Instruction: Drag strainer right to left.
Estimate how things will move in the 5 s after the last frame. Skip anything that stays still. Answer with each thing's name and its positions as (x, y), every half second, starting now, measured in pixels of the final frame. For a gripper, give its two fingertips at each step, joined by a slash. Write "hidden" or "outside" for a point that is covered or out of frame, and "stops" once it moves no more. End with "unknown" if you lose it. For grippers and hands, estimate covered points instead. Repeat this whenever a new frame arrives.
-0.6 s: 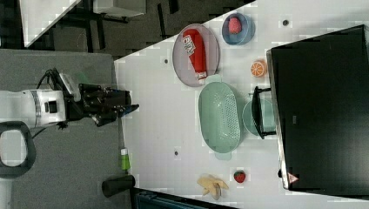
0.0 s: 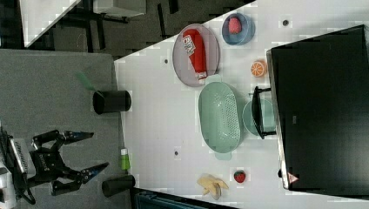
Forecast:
green oval strainer: (220, 117) (220, 117) (220, 117) (218, 119) (214, 123) (205, 123) (190, 124) (175, 124) (167, 124) (162, 124) (157, 125)
black robot gripper: (93, 134)/(108, 164) (141, 127)/(151, 154) (188, 120)/(194, 145) (215, 117)/(218, 140) (214, 119)/(217, 142) (202, 118)/(205, 140) (187, 118)/(190, 140) (171, 118)/(175, 140) (165, 119)/(168, 139) (162, 119)/(162, 138) (149, 118)/(151, 136)

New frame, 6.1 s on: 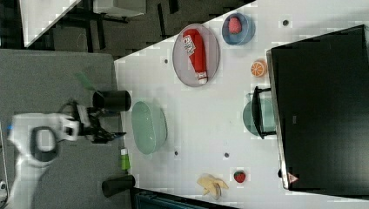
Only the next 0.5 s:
black robot gripper: (118, 113)/(126, 133) (130, 106)/(147, 137)

